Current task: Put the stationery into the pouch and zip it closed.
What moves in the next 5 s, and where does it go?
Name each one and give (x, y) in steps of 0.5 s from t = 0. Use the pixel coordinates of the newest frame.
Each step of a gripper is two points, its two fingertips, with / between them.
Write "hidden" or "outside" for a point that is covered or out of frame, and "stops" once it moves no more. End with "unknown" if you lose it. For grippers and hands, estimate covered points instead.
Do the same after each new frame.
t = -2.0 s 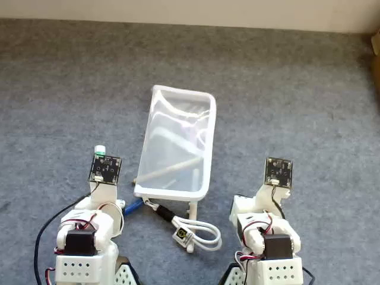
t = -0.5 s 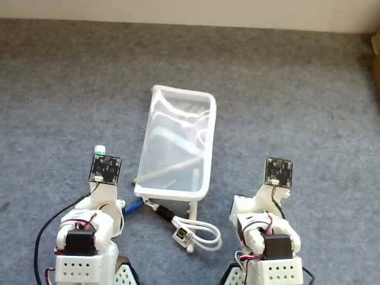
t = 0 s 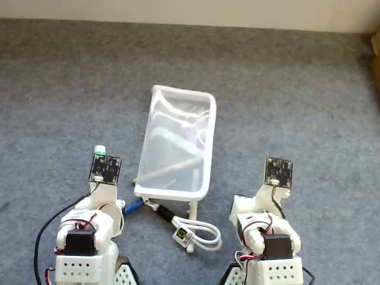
pastel pink and blue pen: (193, 211) (193, 211) (193, 211) (193, 211) (193, 211) (193, 211) (193, 211) (193, 213) (199, 214) (204, 213) (205, 213)
right gripper: (245, 207)/(250, 208) (245, 207)/(250, 208) (248, 192)/(254, 192) (228, 191)/(241, 186) (209, 189)/(228, 181) (192, 211)/(211, 196) (186, 231)/(203, 214) (189, 236)/(202, 222) (202, 232)/(210, 223) (211, 221)/(223, 211) (191, 225)/(206, 210)

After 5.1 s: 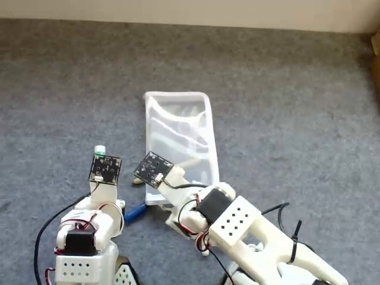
translucent zipper pouch: (180, 147) (180, 146) (180, 146) (180, 146) (179, 146) (178, 145) (177, 144) (176, 142) (176, 138) (175, 134) (175, 129)
left gripper: (104, 201)/(110, 201) (104, 201)/(110, 201) (104, 201)/(110, 201) (104, 201)/(110, 201) (104, 201)/(110, 201) (104, 201)/(110, 201) (104, 201)/(110, 201) (104, 201)/(110, 201) (104, 201)/(110, 201) (101, 184)/(109, 184) (97, 167)/(108, 167)
right gripper: (186, 227)/(201, 210) (187, 231)/(203, 214) (189, 232)/(204, 216) (190, 231)/(204, 215) (190, 229)/(202, 214) (190, 224)/(197, 215) (189, 217)/(194, 211) (186, 206)/(191, 201) (183, 199)/(188, 194) (181, 193)/(186, 188) (179, 187)/(184, 182)

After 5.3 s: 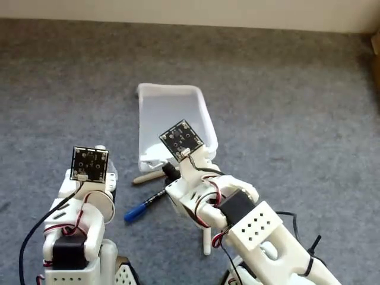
translucent zipper pouch: (175, 126) (175, 125) (175, 123) (165, 123) (157, 123) (153, 120) (150, 119) (149, 119) (149, 121) (149, 123) (149, 124)
left gripper: (95, 157)/(107, 156) (95, 159)/(139, 167) (100, 153)/(145, 162) (106, 151)/(128, 155) (109, 151)/(115, 151) (109, 151)/(114, 151) (109, 151)/(113, 151) (106, 150)/(111, 150) (106, 148)/(110, 148) (106, 145)/(110, 146) (106, 142)/(110, 145)
right gripper: (178, 183)/(182, 178) (178, 183)/(182, 177) (178, 182)/(182, 176) (177, 182)/(182, 177) (179, 182)/(184, 176) (192, 175)/(197, 170) (207, 167)/(212, 163) (215, 166)/(220, 162) (216, 170)/(221, 167) (214, 176)/(220, 173) (213, 182)/(219, 179)

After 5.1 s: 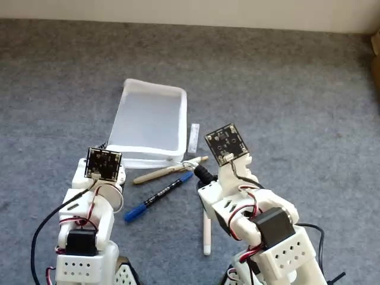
translucent zipper pouch: (149, 125) (143, 134) (137, 144) (119, 139) (109, 134) (108, 131) (109, 131) (109, 131) (109, 131) (111, 130) (121, 131)
pastel pink and blue pen: (207, 213) (207, 213) (207, 213) (207, 213) (207, 213) (207, 213) (207, 213) (207, 213) (206, 208) (210, 197) (214, 191)
left gripper: (106, 142)/(110, 144) (100, 146)/(104, 148) (93, 151)/(98, 152) (72, 143)/(78, 143) (62, 139)/(67, 138) (62, 138)/(68, 137) (64, 137)/(69, 136) (64, 137)/(69, 136) (64, 137)/(69, 136) (66, 137)/(71, 136) (76, 134)/(81, 134)
right gripper: (213, 183)/(218, 180) (209, 181)/(222, 174) (205, 179)/(226, 169) (207, 177)/(229, 167) (207, 175)/(228, 166) (205, 182)/(225, 172) (203, 188)/(222, 179) (202, 191)/(216, 184) (200, 185)/(210, 181) (204, 171)/(213, 168) (210, 166)/(218, 164)

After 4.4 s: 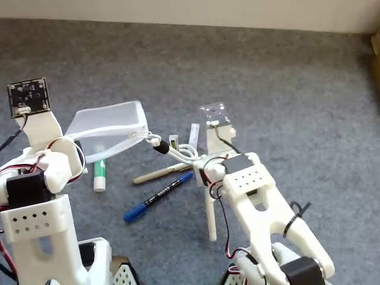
translucent zipper pouch: (109, 131) (120, 131) (127, 133) stops
pastel pink and blue pen: (209, 198) (214, 191) (214, 191) (214, 187) (215, 181) (216, 175) (218, 167) (205, 161) (182, 154) (164, 136) (152, 123)
left gripper: (64, 137)/(69, 136) (74, 135)/(80, 134) (81, 133)/(87, 133) stops
right gripper: (202, 173)/(211, 170) (210, 166)/(218, 164) (210, 166)/(218, 164) (209, 161)/(218, 159) (211, 153)/(221, 152) (213, 147)/(224, 146) (217, 142)/(229, 140) (204, 139)/(217, 137) (182, 137)/(197, 133) (166, 124)/(184, 119) (153, 114)/(171, 109)

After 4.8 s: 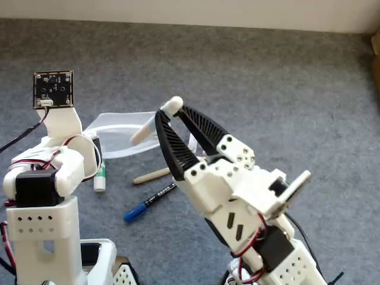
translucent zipper pouch: (128, 134) (129, 134) (129, 134) (129, 135) (129, 135) (122, 134) (108, 133) stops
pastel pink and blue pen: (156, 121) (145, 126) (135, 132) (126, 138) (122, 135) (114, 135) (100, 135) stops
left gripper: (83, 133)/(88, 133) (84, 133)/(89, 133) (84, 133)/(90, 133) (84, 133)/(90, 133) (84, 133)/(89, 133) (76, 133)/(81, 133) (60, 134)/(66, 133) stops
right gripper: (159, 110)/(179, 107) (143, 119)/(159, 113) (134, 128)/(147, 118) (130, 138)/(141, 123) (150, 143)/(162, 130) (182, 129)/(196, 122) (191, 129)/(207, 125) (187, 136)/(205, 131) (188, 136)/(205, 132) (190, 135)/(205, 132) (192, 136)/(204, 134)

